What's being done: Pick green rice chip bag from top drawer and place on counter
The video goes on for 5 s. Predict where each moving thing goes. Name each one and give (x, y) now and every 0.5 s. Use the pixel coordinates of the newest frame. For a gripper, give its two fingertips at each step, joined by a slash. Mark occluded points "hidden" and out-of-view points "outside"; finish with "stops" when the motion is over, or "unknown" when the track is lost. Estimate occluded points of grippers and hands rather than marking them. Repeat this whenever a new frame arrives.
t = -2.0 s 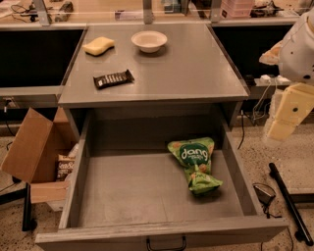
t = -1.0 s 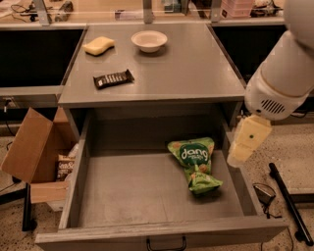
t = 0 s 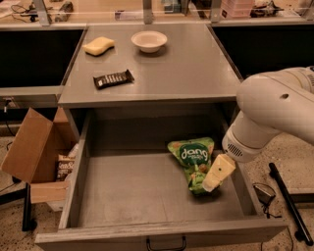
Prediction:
green rice chip bag: (196, 164) (196, 164) (196, 164) (196, 164) (196, 164) (196, 164) (196, 164) (197, 164) (198, 165) (213, 155) (222, 145)
robot gripper with yellow fingers: (207, 188)/(231, 140) (199, 179)/(229, 137) (191, 169)/(228, 134) (181, 161)/(225, 135) (167, 156)/(220, 142) (162, 160)/(217, 147) (165, 171)/(219, 160) (178, 173)/(216, 165) (191, 176)/(213, 170) (209, 165)/(225, 161) (218, 156)/(231, 151)

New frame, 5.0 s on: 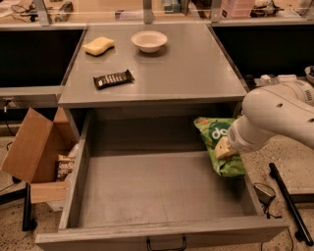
green rice chip bag: (222, 145) (229, 132) (232, 126) (231, 105) (226, 92) (220, 79) (209, 58) (202, 53) (199, 50) (198, 48) (197, 47)
robot gripper with yellow fingers: (218, 156)/(231, 151) (227, 143)/(238, 138) (229, 137)/(240, 132) (229, 117)/(239, 112) (224, 105)/(234, 100) (218, 93)/(228, 87) (209, 74)/(219, 69) (202, 67)/(211, 62) (198, 63)/(208, 58) (196, 61)/(207, 56) (196, 58)/(206, 54)

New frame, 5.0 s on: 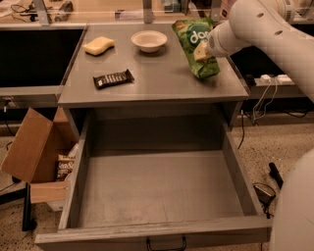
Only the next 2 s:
green rice chip bag: (197, 47) (196, 47) (197, 47) (197, 49) (194, 56)
robot gripper with yellow fingers: (196, 58)/(206, 54) (195, 58)/(205, 53) (195, 57)/(205, 53) (192, 57)/(208, 48) (179, 57)/(209, 37)

